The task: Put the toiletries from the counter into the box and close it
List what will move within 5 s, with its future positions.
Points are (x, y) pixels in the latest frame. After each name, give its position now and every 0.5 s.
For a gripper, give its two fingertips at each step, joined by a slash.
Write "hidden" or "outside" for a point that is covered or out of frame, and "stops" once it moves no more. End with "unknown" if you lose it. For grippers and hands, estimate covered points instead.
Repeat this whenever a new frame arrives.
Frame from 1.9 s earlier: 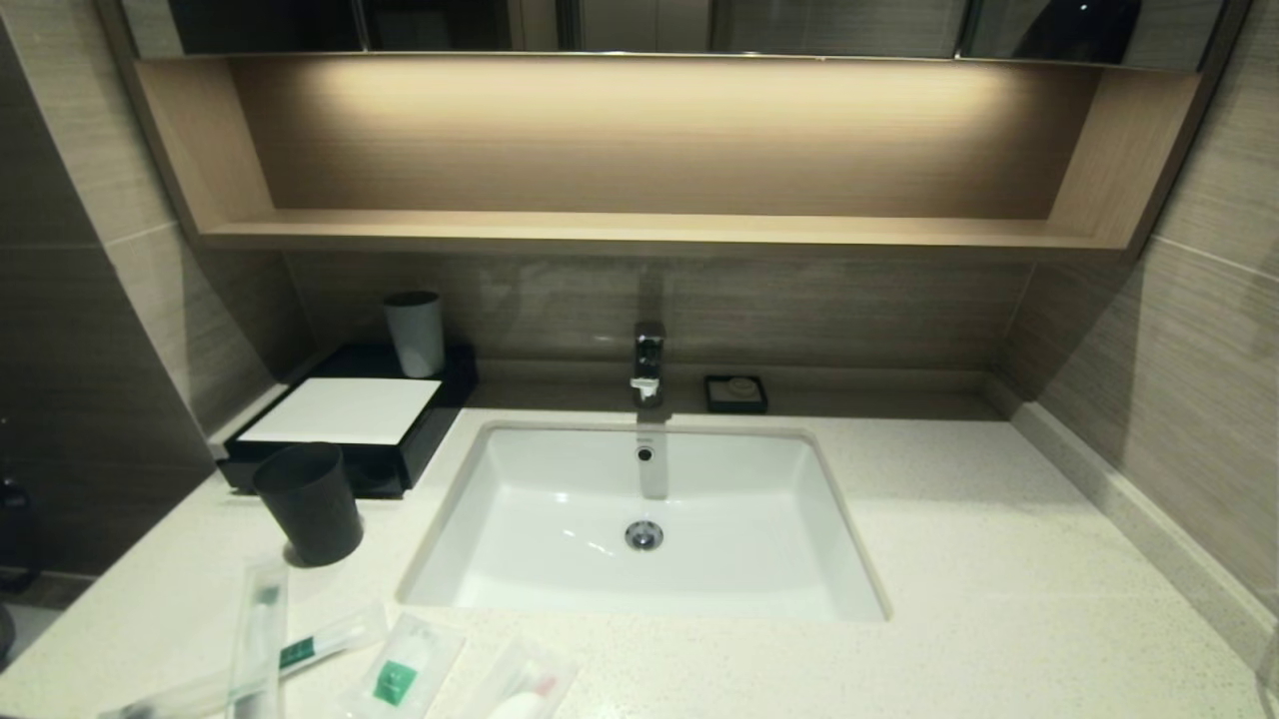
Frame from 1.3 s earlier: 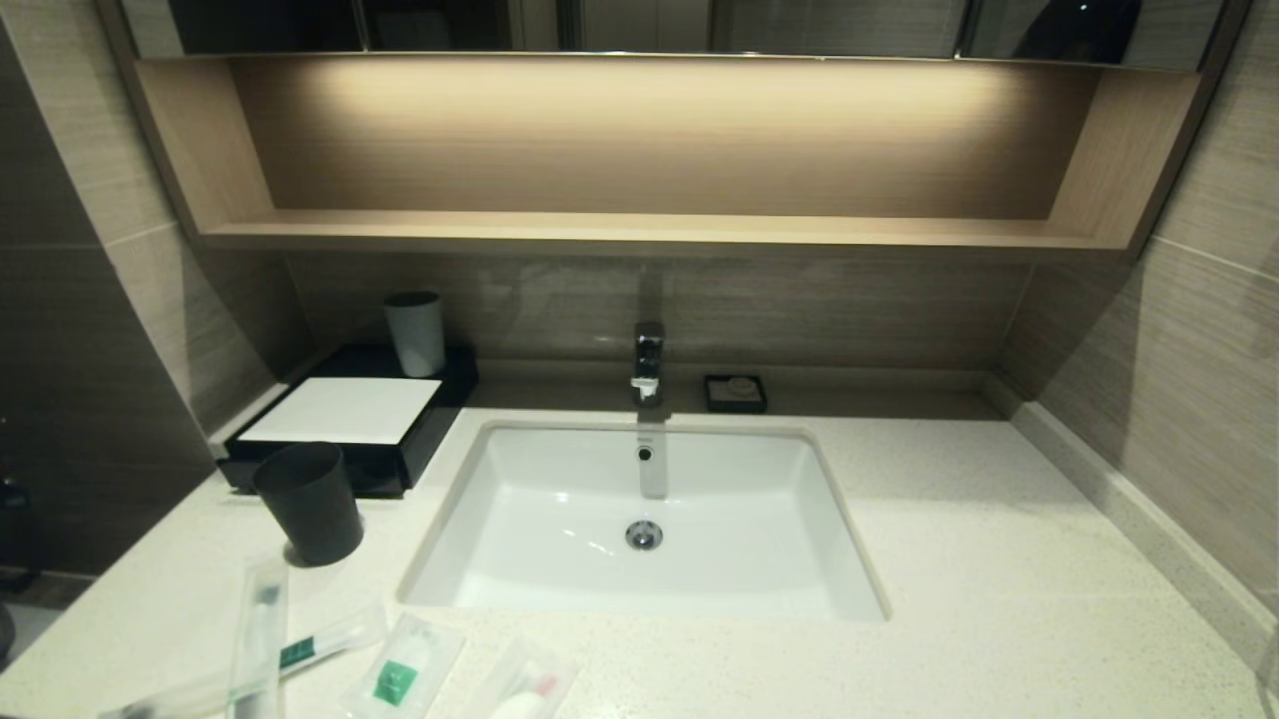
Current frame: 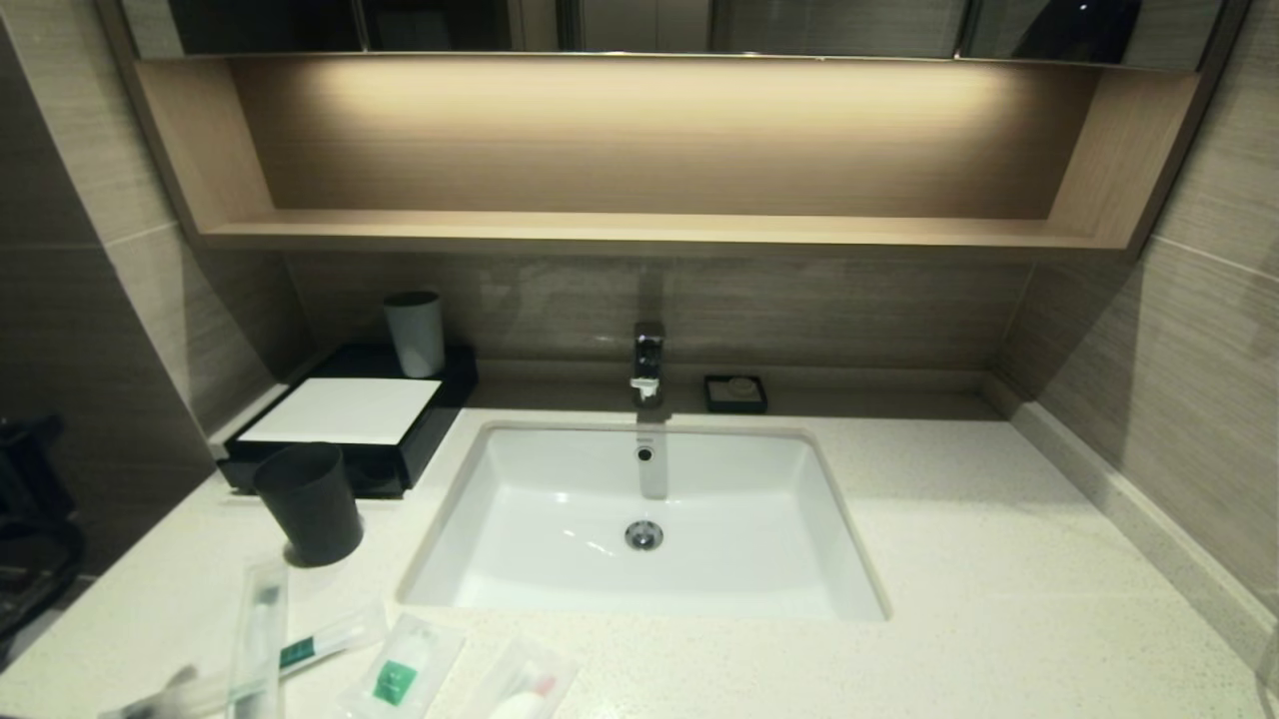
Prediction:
robot's left gripper: (54, 431)/(58, 430) (195, 459)/(257, 452) (180, 483)/(283, 477) (176, 479)/(295, 475) (152, 456)/(284, 454) (208, 483)/(329, 481) (210, 488)/(331, 485) (213, 503)/(331, 499) (236, 505)/(348, 503) (256, 512)/(363, 512) (275, 515)/(346, 515)

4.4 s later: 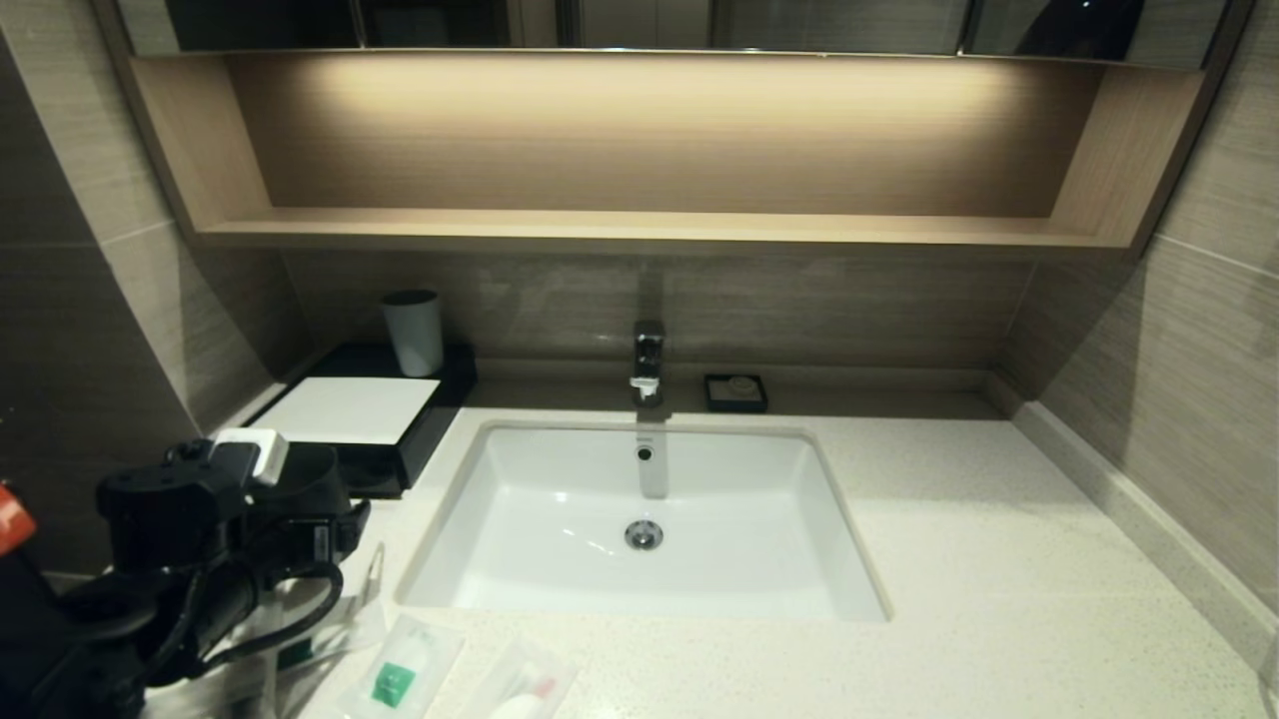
black cup: (304, 503) (309, 502) (314, 498) (285, 448) (255, 389) (252, 353) (280, 339) (304, 326) (313, 330) (320, 332) (325, 333)
robot's left gripper: (257, 511)/(364, 511) (269, 514)/(351, 515) (281, 515)/(341, 516) (263, 460)/(325, 461) (203, 392)/(272, 389) (219, 364)/(278, 358) (258, 356)/(309, 351) (280, 338)/(329, 335) (292, 346)/(339, 343) (299, 342)/(344, 339) (294, 349)/(354, 345)

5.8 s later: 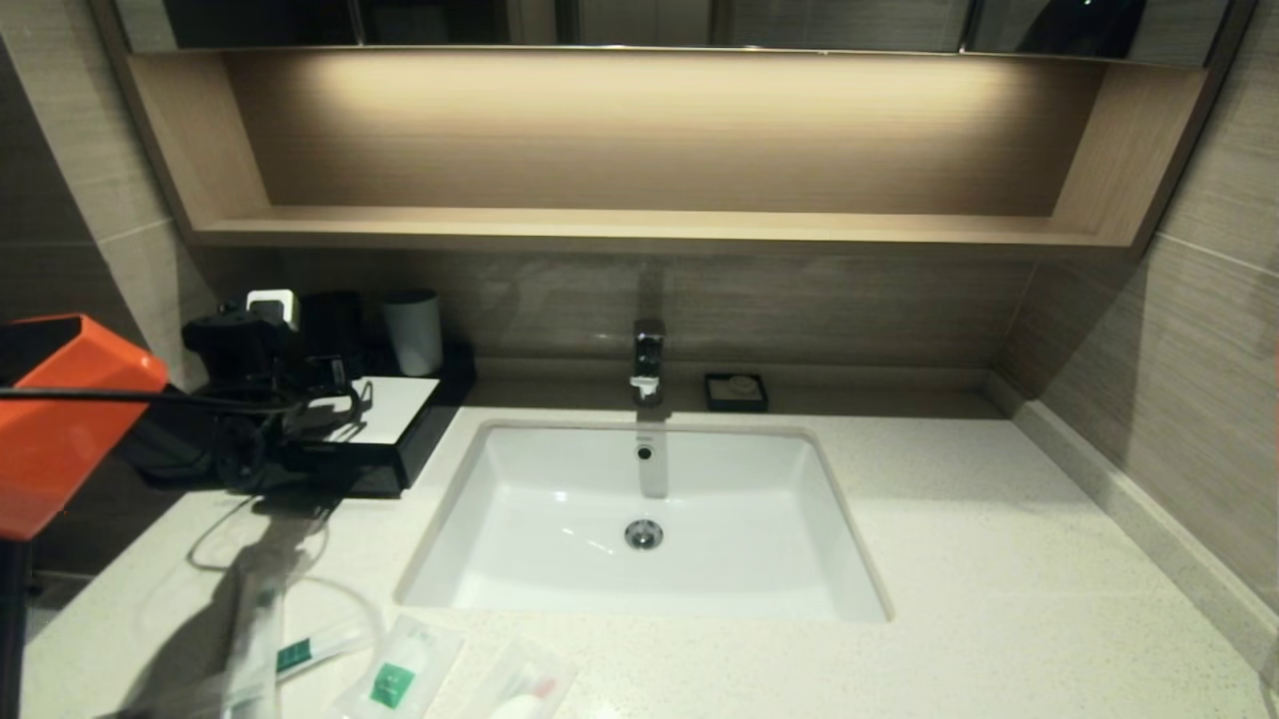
robot's left gripper: (276, 360)/(357, 355) (270, 385)/(326, 381) (233, 388)/(236, 387) (238, 365)/(240, 365) (243, 383)/(245, 383) (231, 404)/(234, 404) (226, 400)/(229, 400) (244, 400)/(247, 400) (270, 374)/(273, 374) (282, 371)/(285, 371) (295, 379)/(297, 379)

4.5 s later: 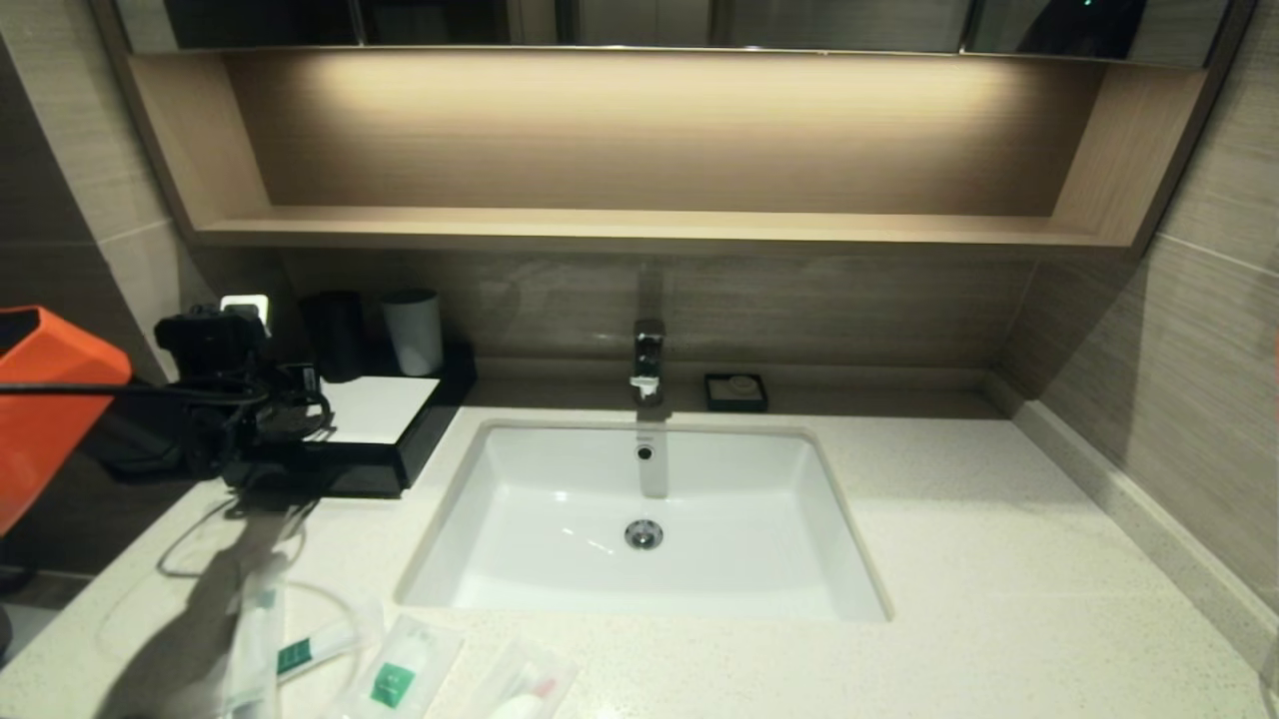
robot's left gripper: (284, 372)/(286, 372) (295, 380)/(297, 379) (307, 376)/(309, 376) (311, 363)/(313, 363) (319, 361)/(321, 361) (320, 358)/(322, 358) (320, 351)/(322, 351) (315, 356)/(317, 356) (280, 348)/(283, 348) (227, 389)/(230, 388) (153, 533)/(157, 533)

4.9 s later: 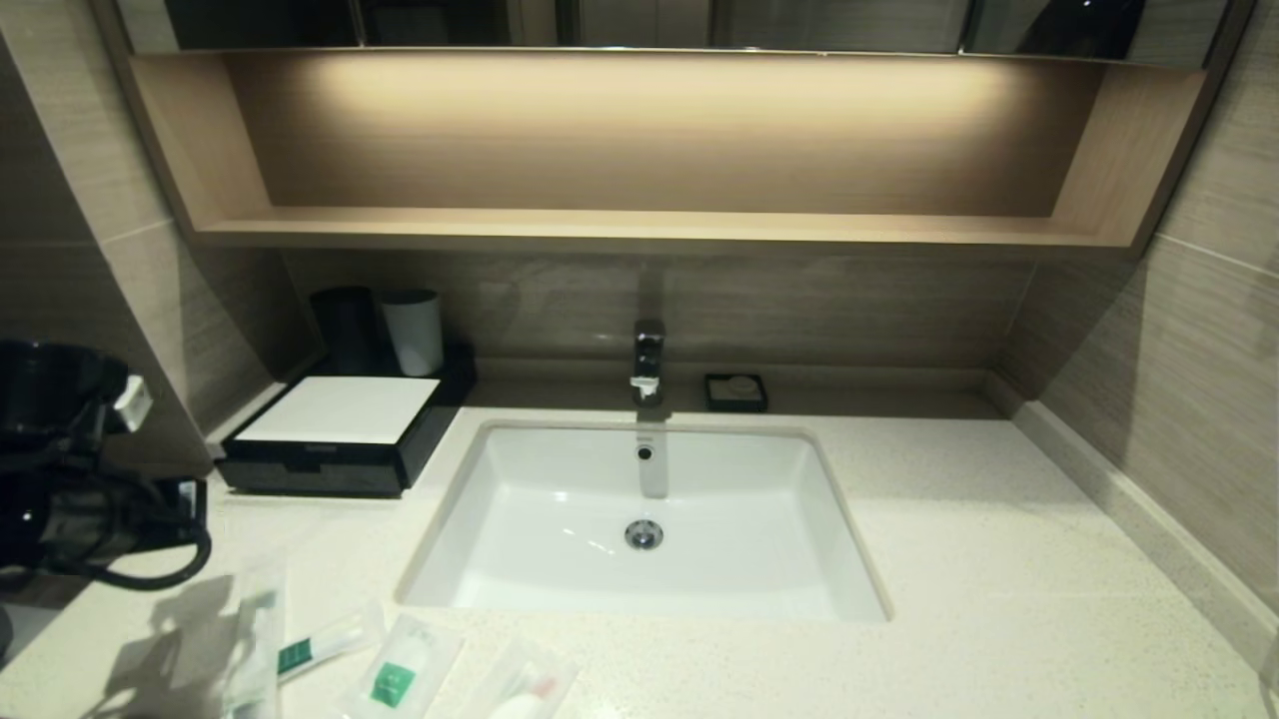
robot's left gripper: (163, 523)/(167, 523) (116, 617)/(120, 616) (99, 682)/(104, 681) outside outside outside outside (35, 713)/outside outside (58, 716)/outside (69, 712)/outside

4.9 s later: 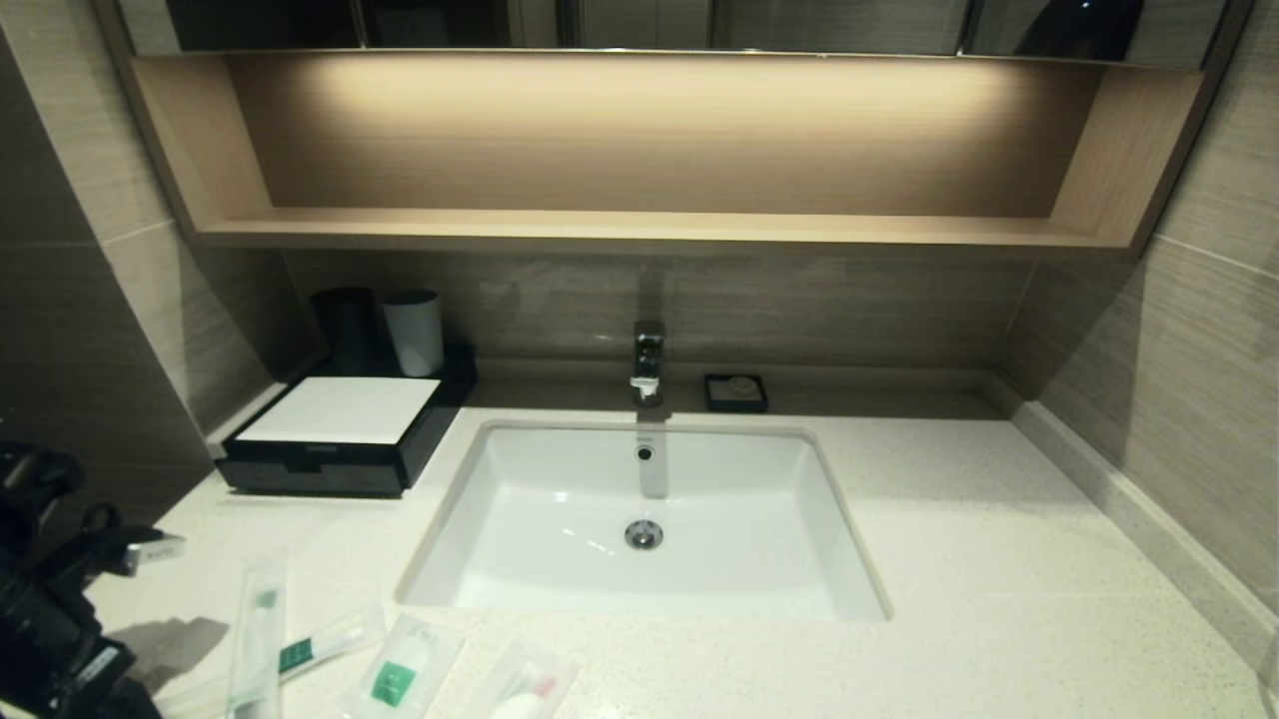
robot's left gripper: (67, 713)/outside (96, 650)/(191, 678) (143, 531)/(244, 529) (173, 524)/(222, 521) (215, 494)/(217, 493) (251, 487)/(253, 487) (264, 482)/(266, 481) (279, 473)/(281, 472) (287, 472)/(290, 471) (292, 466)/(294, 465) (297, 466)/(299, 466)

